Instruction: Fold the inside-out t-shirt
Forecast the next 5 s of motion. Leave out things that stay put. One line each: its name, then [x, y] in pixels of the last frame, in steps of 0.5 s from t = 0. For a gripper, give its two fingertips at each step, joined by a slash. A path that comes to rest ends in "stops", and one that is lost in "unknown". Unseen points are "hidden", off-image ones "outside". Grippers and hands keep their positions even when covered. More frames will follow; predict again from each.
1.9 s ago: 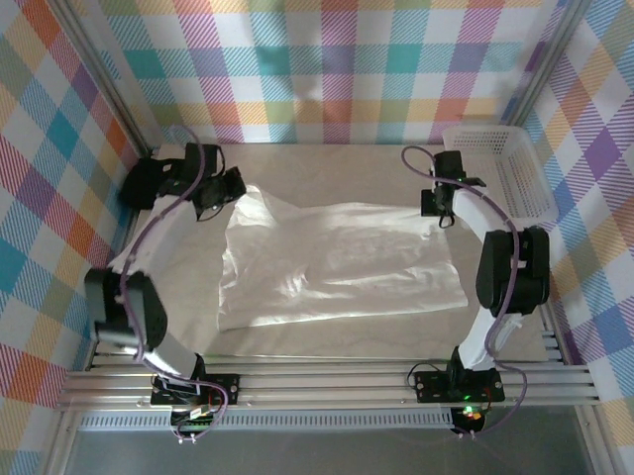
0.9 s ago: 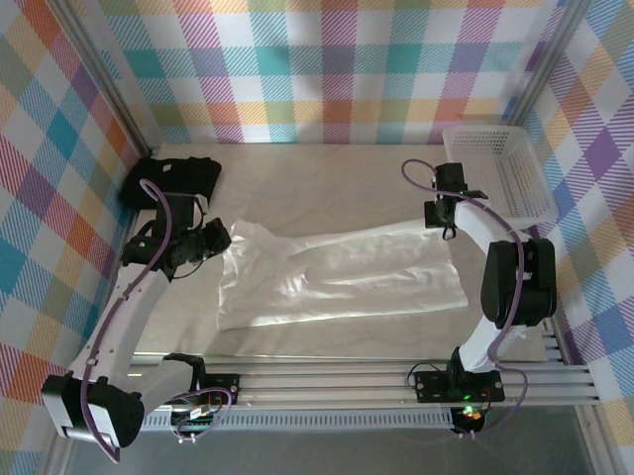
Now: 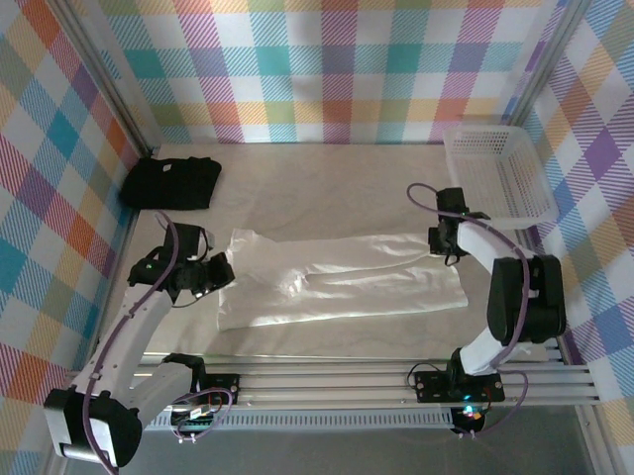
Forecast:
robot's left gripper: [230, 276]/[230, 276] [234, 281]/[234, 281] [234, 280]/[234, 280] [234, 280]/[234, 280] [234, 280]/[234, 280] [224, 298]/[232, 292] [244, 250]/[258, 240] [246, 235]/[259, 226] [226, 233]/[246, 221] [216, 272]/[244, 255] [225, 283]/[254, 270]
robot's right gripper: [439, 246]/[452, 247] [305, 281]/[317, 267] [280, 290]/[289, 276] [285, 285]/[286, 282] [282, 283]/[283, 282] [288, 303]/[292, 295] [287, 271]/[294, 265] [290, 277]/[296, 274] [292, 273]/[302, 268] [294, 266]/[305, 260] [296, 271]/[307, 266]

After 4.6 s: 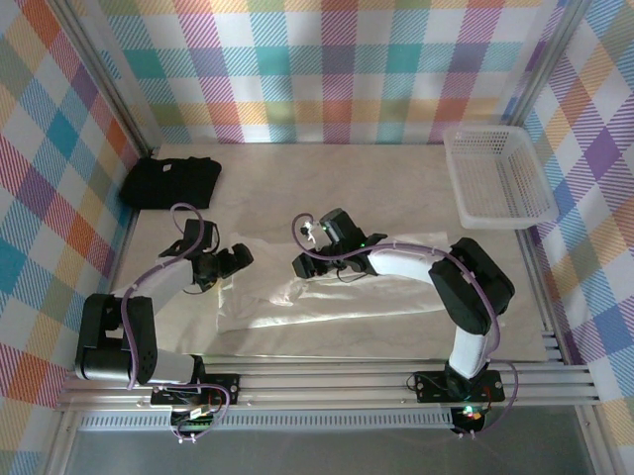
white t-shirt: [336, 279] [336, 278] [336, 277] [311, 268] [268, 257] [231, 249] [242, 251] [261, 254] [276, 257] stops
robot's left gripper: [218, 277]/[246, 260] [232, 282]/[260, 271] [255, 277]/[266, 273] [245, 260]/[245, 260] [172, 230]/[173, 230] [166, 219]/[167, 219] [217, 225]/[218, 225] [295, 241]/[314, 249] [271, 271]/[295, 269] [290, 281]/[311, 279] [284, 278]/[309, 276]
robot's right gripper: [294, 268]/[306, 262] [295, 271]/[306, 266] [298, 276]/[309, 271] [307, 265]/[318, 260] [330, 249]/[343, 245] [319, 252]/[330, 250] [322, 249]/[334, 248] [355, 247]/[368, 246] [319, 239]/[331, 239] [320, 228]/[325, 229] [334, 225]/[344, 227]

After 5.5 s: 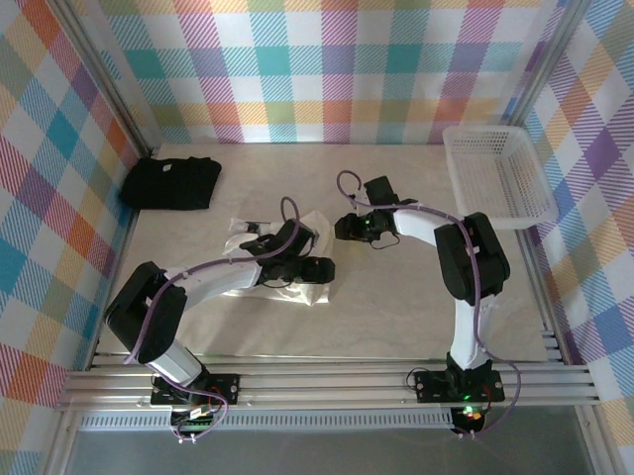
white t-shirt: [276, 258] [276, 259] [276, 260] [277, 260] [278, 260] [283, 262] [291, 265] [299, 269] [312, 268] [326, 267] [326, 267]
robot's left gripper: [307, 273]/[330, 274] [331, 274]/[351, 282] [289, 276]/[308, 273] [316, 282]/[328, 281] [337, 289]/[350, 293] [314, 254]/[331, 257] [265, 283]/[280, 279] [282, 288]/[300, 288] [243, 257]/[259, 249] [290, 299]/[308, 299] [291, 222]/[305, 218]
robot's right gripper: [337, 234]/[347, 235] [354, 219]/[365, 221] [306, 224]/[319, 223] [315, 234]/[321, 234] [334, 241]/[338, 241] [347, 233]/[354, 234] [303, 274]/[309, 274] [335, 262]/[343, 261] [318, 283]/[325, 283] [352, 241]/[361, 240] [333, 229]/[341, 230]

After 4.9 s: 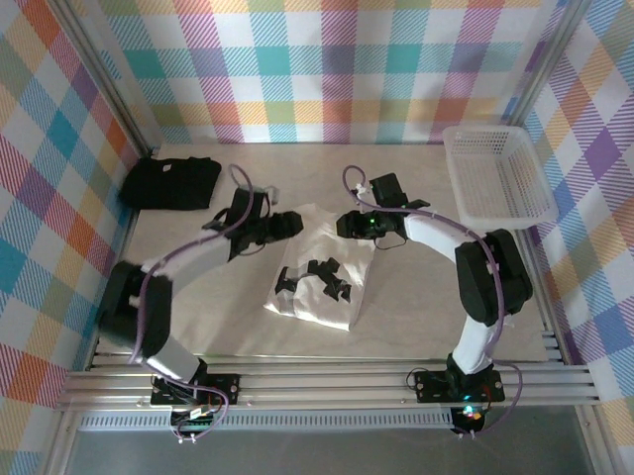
robot's left gripper: [286, 229]/[301, 225] [281, 237]/[295, 232] [277, 272]/[292, 268] [274, 275]/[289, 272] [273, 275]/[288, 273] [272, 275]/[288, 272] [283, 240]/[298, 238] [302, 227]/[311, 226] [288, 241]/[298, 239] [265, 228]/[288, 223] [271, 232]/[295, 226]
robot's right gripper: [338, 230]/[346, 230] [318, 204]/[330, 204] [307, 211]/[319, 208] [313, 208]/[313, 208] [325, 207]/[325, 207] [323, 199]/[329, 198] [342, 210]/[351, 209] [357, 228]/[366, 230] [367, 220]/[375, 220] [356, 205]/[375, 205] [344, 228]/[364, 228]

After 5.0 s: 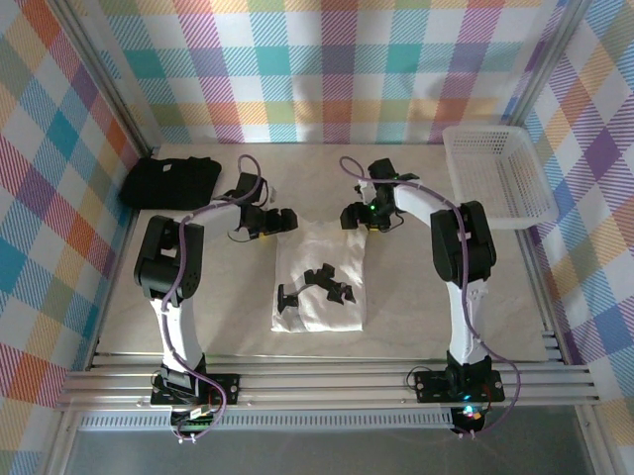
white t-shirt: [320, 275] [320, 275] [319, 274] [324, 253] [317, 172] [324, 210] [330, 246] [326, 234] [325, 229] stops
robot's left gripper: [271, 232]/[295, 226] [283, 232]/[293, 230] [291, 231]/[291, 231] [285, 211]/[285, 211] [277, 134]/[278, 134] [301, 252]/[301, 252] [300, 244]/[301, 244] [287, 230]/[288, 229] [269, 225]/[281, 223] [291, 227]/[304, 224] [287, 232]/[304, 228]
robot's right gripper: [344, 228]/[364, 228] [342, 233]/[352, 234] [344, 231]/[344, 231] [346, 203]/[346, 203] [349, 127]/[350, 127] [361, 235]/[361, 234] [359, 225]/[359, 225] [348, 213]/[352, 213] [353, 211]/[364, 211] [351, 209]/[372, 212] [349, 218]/[368, 223]

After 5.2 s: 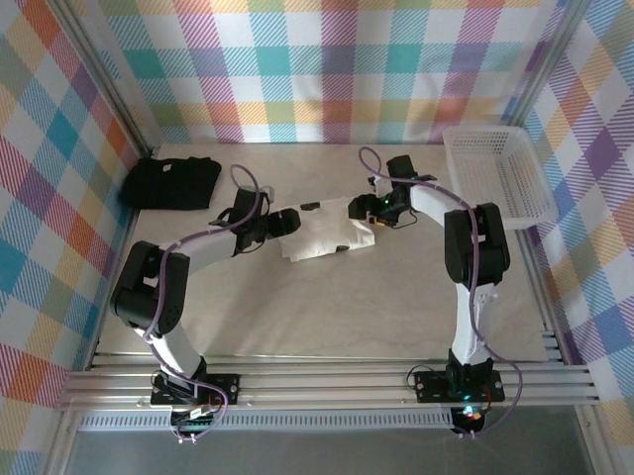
white t-shirt: [325, 229] [331, 228] [337, 227] [331, 224] [259, 185] [211, 167] [193, 170] [180, 176] [170, 181] stops
robot's left gripper: [275, 226]/[295, 220] [286, 233]/[307, 226] [306, 231]/[312, 228] [303, 223]/[304, 223] [250, 168]/[251, 168] [191, 141]/[192, 142] [163, 142]/[164, 142] [130, 156]/[152, 162] [134, 162]/[167, 152] [167, 256]/[199, 240] [194, 244]/[227, 237]
robot's right gripper: [350, 217]/[369, 221] [350, 217]/[367, 222] [348, 220]/[364, 225] [352, 218]/[369, 223] [359, 196]/[377, 200] [354, 192]/[370, 196] [353, 195]/[369, 199] [354, 203]/[371, 207] [373, 207]/[399, 206] [406, 239]/[441, 234] [417, 229]/[450, 228]

